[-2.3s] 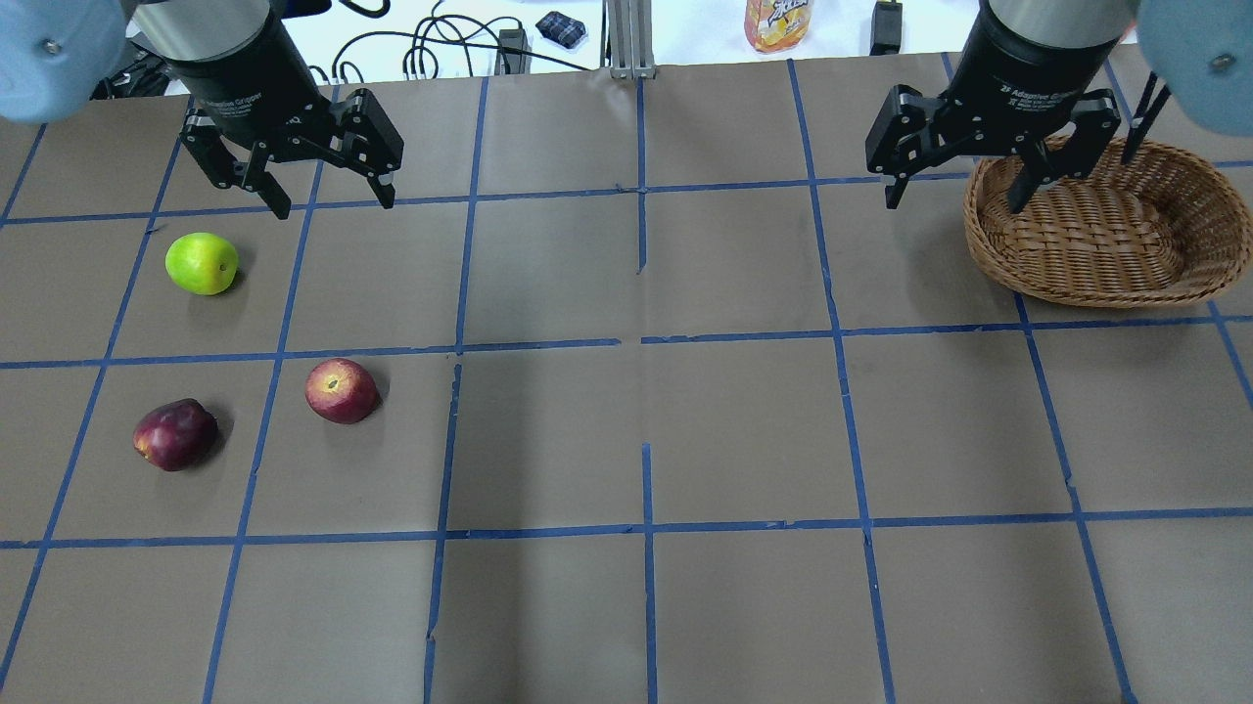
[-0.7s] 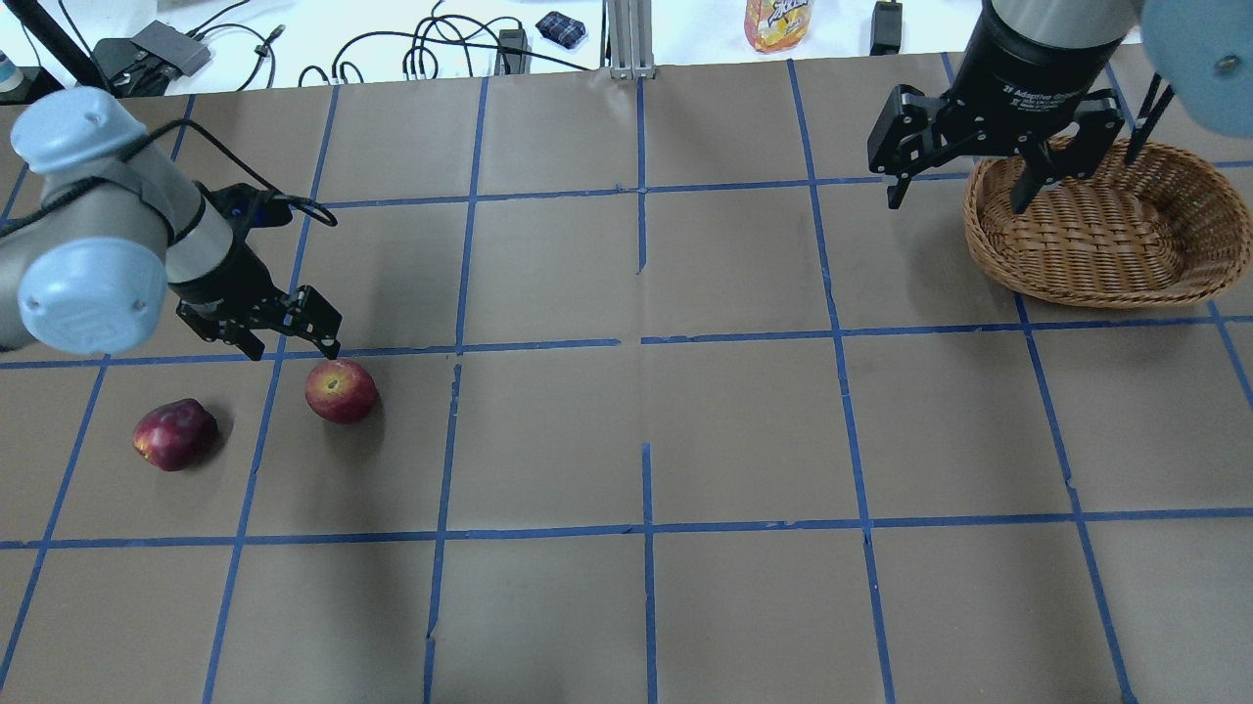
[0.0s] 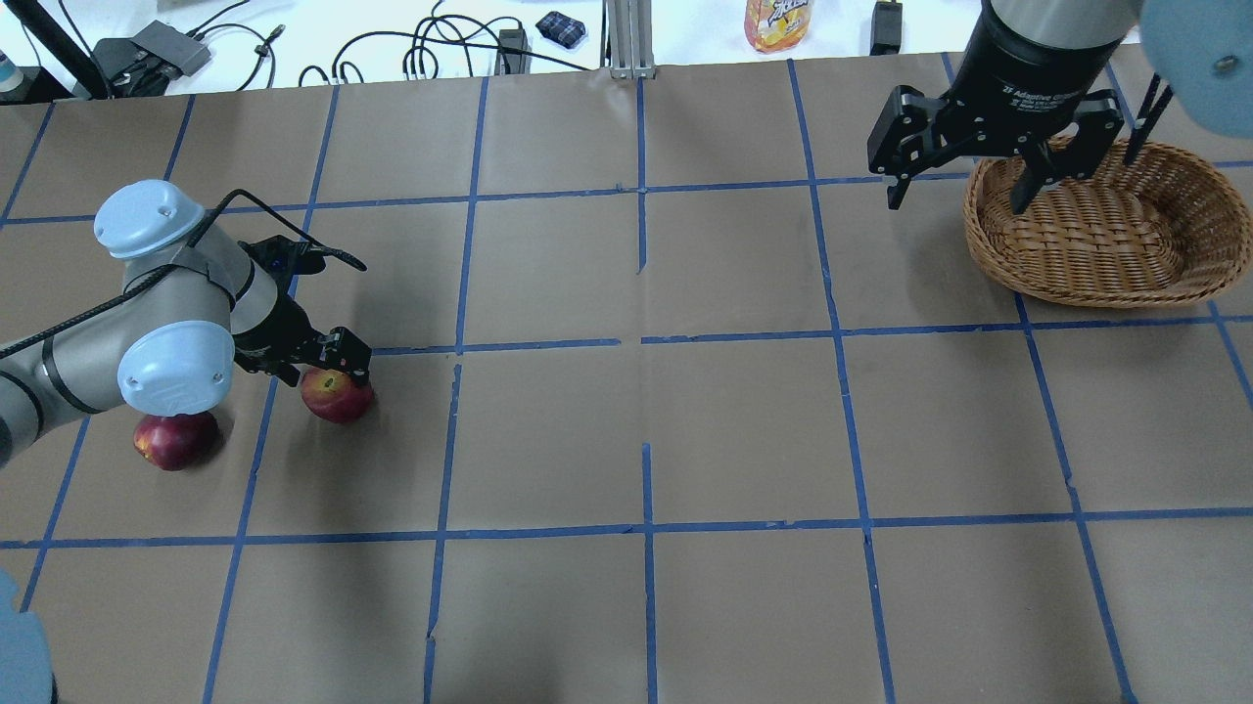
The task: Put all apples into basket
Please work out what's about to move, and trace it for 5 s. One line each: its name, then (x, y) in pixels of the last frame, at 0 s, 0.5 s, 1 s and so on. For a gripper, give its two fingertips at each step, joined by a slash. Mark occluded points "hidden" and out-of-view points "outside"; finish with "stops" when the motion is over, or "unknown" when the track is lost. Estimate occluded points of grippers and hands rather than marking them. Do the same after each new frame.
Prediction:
red apple: (337, 391) (335, 389) (414, 335) (595, 355) (642, 368) (650, 372) (650, 372) (650, 372) (650, 372) (650, 372) (654, 358)
dark red apple: (176, 434) (176, 434) (176, 434) hidden hidden (176, 434) (176, 434) (176, 434) (176, 434) (178, 440) (222, 399)
robot's left gripper: (301, 380)/(364, 380) (314, 389)/(369, 388) (392, 337)/(449, 333) (572, 352)/(631, 346) (618, 375)/(681, 365) (566, 327)/(637, 318) (317, 293)/(391, 300) (149, 358)/(206, 373) (151, 408)/(196, 428) (171, 428)/(212, 446) (168, 410)/(207, 426)
robot's right gripper: (896, 201)/(1009, 206) (896, 211)/(1008, 216) (897, 211)/(1008, 217) (897, 206)/(1008, 212) (898, 204)/(1008, 211) (882, 221)/(986, 226) (870, 233)/(970, 239) (796, 254)/(887, 272) (667, 296)/(742, 323) (631, 328)/(697, 354) (630, 351)/(693, 375)

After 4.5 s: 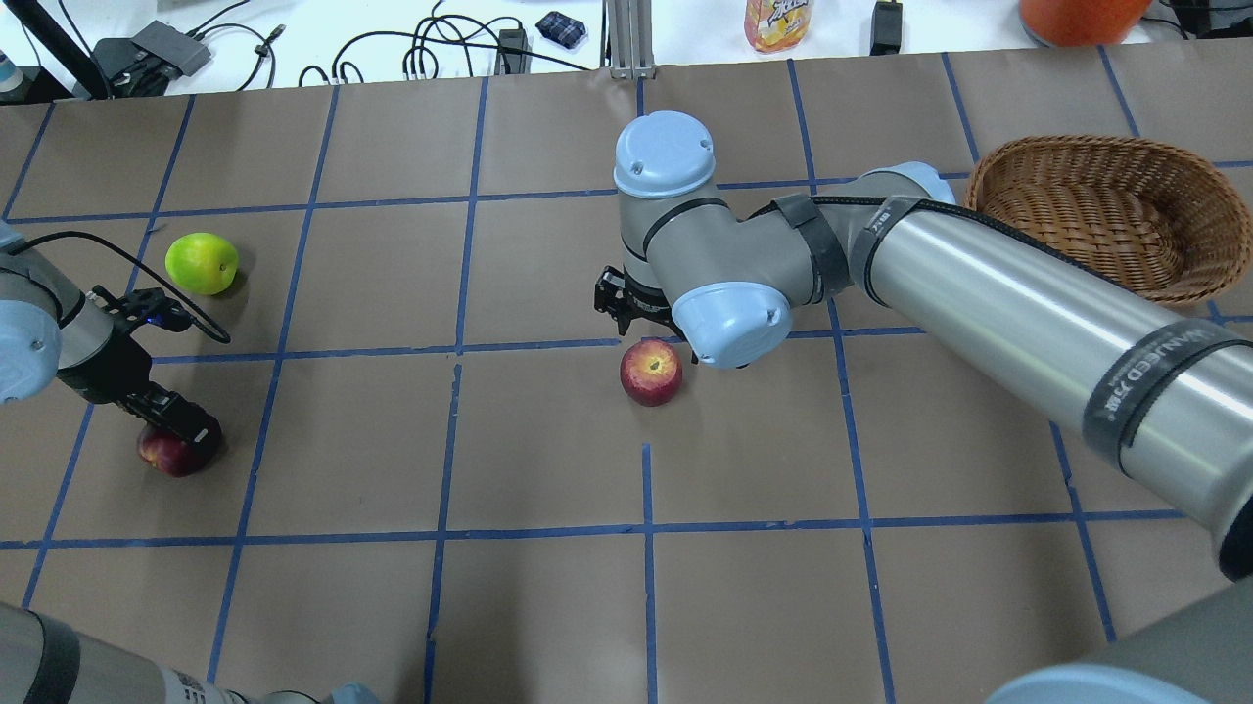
red apple: (650, 372) (654, 356) (658, 341) (760, 287) (966, 204) (1102, 178) (1113, 203) (1102, 222) stops
dark red apple: (178, 440) (226, 396) (273, 351) (364, 317) (504, 306) (613, 318) (636, 334) stops
robot's left gripper: (173, 429)/(212, 446) (168, 405)/(206, 422) (222, 333)/(267, 348) (345, 312)/(398, 320) (490, 294)/(548, 294) (592, 314)/(649, 310) (615, 330)/(672, 324) (592, 308)/(660, 298) (480, 274)/(548, 264) (298, 246)/(366, 249) (205, 241)/(265, 258)
robot's right gripper: (630, 330)/(697, 356) (630, 353)/(693, 377) (626, 351)/(679, 372) (712, 269)/(771, 293) (944, 184)/(1015, 197) (1067, 169)/(1139, 167) (1083, 196)/(1148, 190) (1070, 221)/(1132, 217) (1067, 204)/(1142, 200) (932, 160)/(1015, 161) (693, 219)/(770, 231)

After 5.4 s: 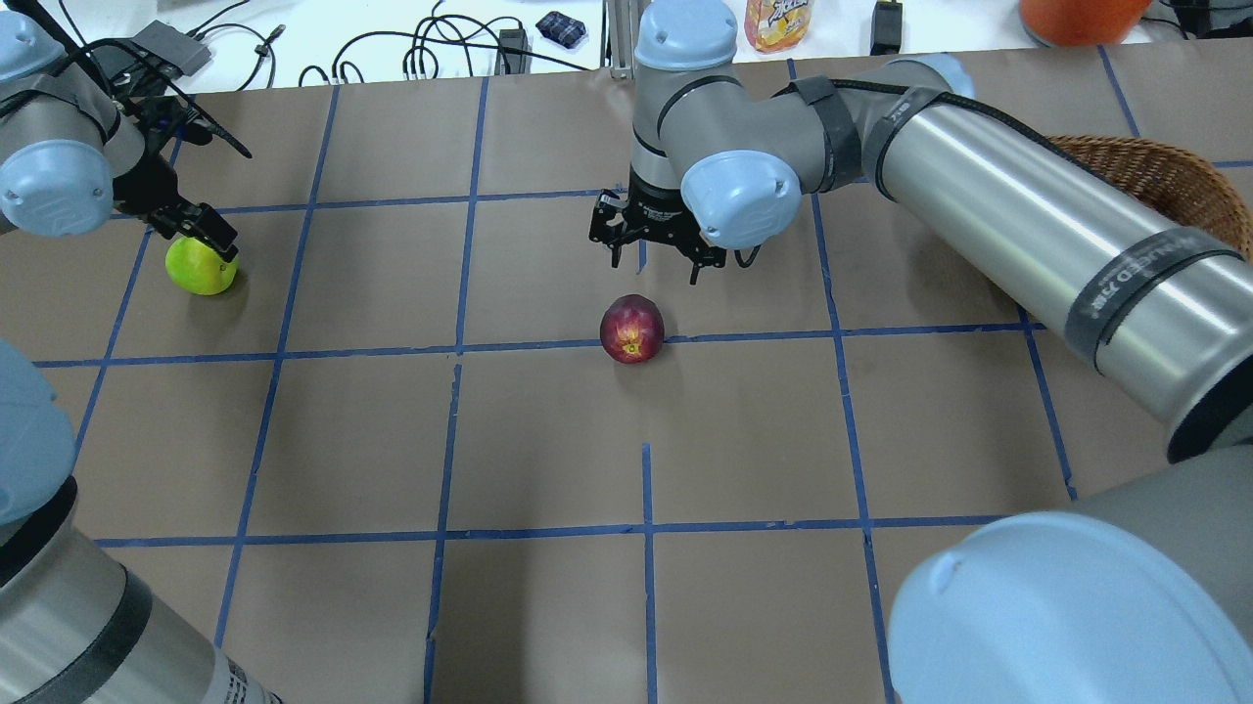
dark red apple: (632, 330) (632, 330) (632, 332) (638, 318) (712, 256) (958, 174) (1158, 163) (1177, 188) (1157, 198) (1147, 203) (1147, 203)
green apple: (202, 262) (202, 262) (197, 261) (195, 258) (209, 248) (304, 233) (467, 239) (608, 269) (634, 298) (647, 305) (646, 302)
robot's left gripper: (176, 234)/(231, 255) (169, 230)/(220, 256) (171, 248)/(220, 271) (177, 255)/(223, 277) (184, 248)/(224, 266) (261, 230)/(308, 244) (452, 241)/(507, 238) (595, 278)/(652, 273) (623, 316)/(677, 310) (593, 279)/(662, 269) (476, 203)/(559, 196)
robot's right gripper: (622, 263)/(692, 279) (607, 310)/(674, 327) (600, 323)/(666, 341) (604, 329)/(663, 346) (654, 258)/(714, 281) (932, 153)/(1003, 172) (1131, 164)/(1207, 166) (1146, 187)/(1216, 188) (1143, 192)/(1217, 195) (1137, 168)/(1222, 172) (919, 156)/(1003, 172)

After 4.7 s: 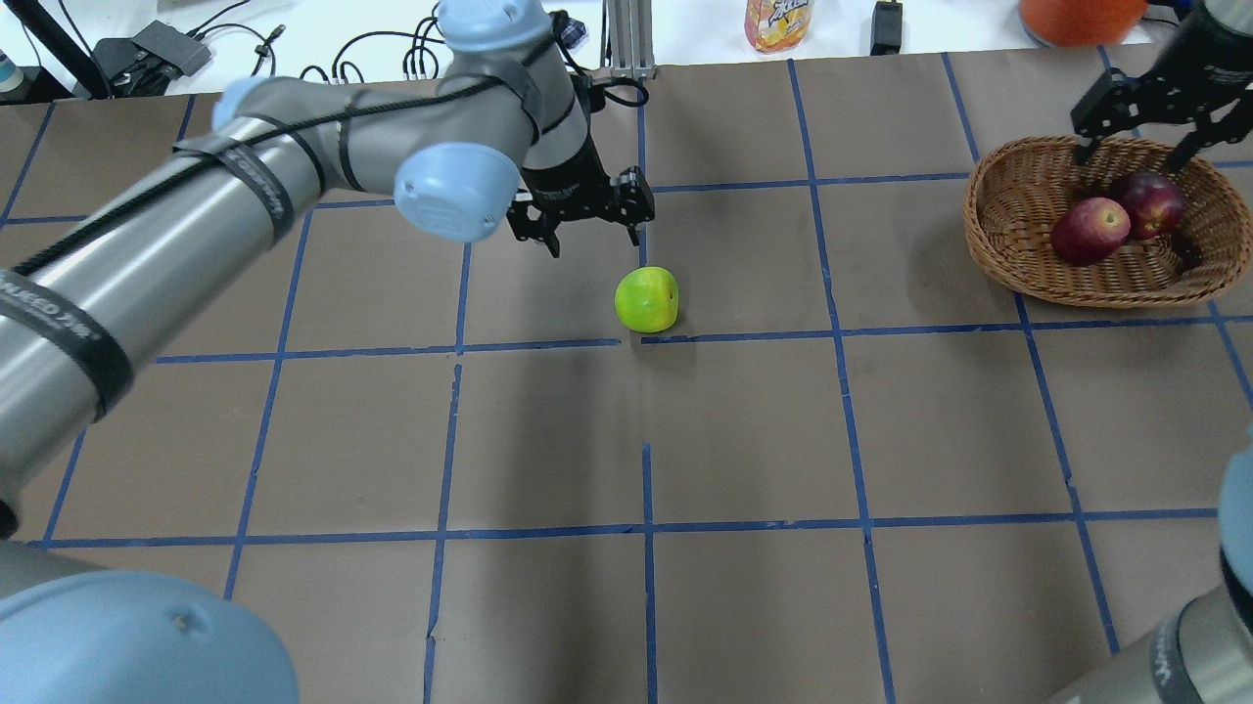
green apple: (646, 299) (646, 304) (646, 305) (646, 305) (641, 305) (638, 294) (714, 253) (944, 176) (1052, 154) (1045, 187) (1008, 213)
robot's left gripper: (559, 250)/(632, 239) (424, 181)/(514, 181) (345, 193)/(441, 196) (310, 211)/(409, 212) (300, 204)/(401, 205) (308, 228)/(406, 228) (311, 234)/(407, 234) (322, 233)/(415, 233) (309, 230)/(402, 233) (298, 226)/(393, 231) (305, 217)/(400, 219)
robot's right gripper: (1077, 157)/(1164, 164) (826, 173)/(907, 194) (655, 246)/(725, 270) (616, 286)/(681, 309) (610, 290)/(672, 312) (613, 304)/(662, 322) (657, 242)/(710, 260) (923, 156)/(988, 163) (1012, 160)/(1074, 161) (1016, 198)/(1077, 198) (1023, 192)/(1105, 191)

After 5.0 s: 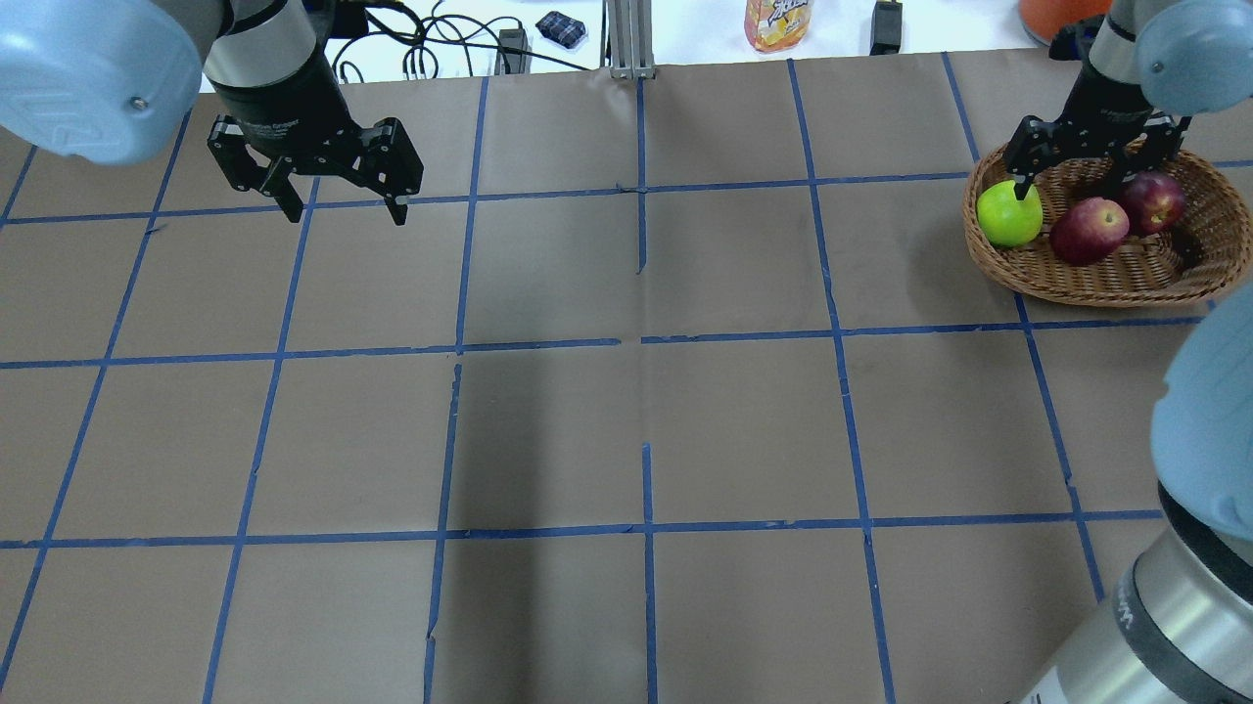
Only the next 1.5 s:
robot's right gripper: (1022, 195)/(1102, 195) (974, 157)/(1071, 170) (853, 205)/(957, 216) (893, 257)/(1001, 263)

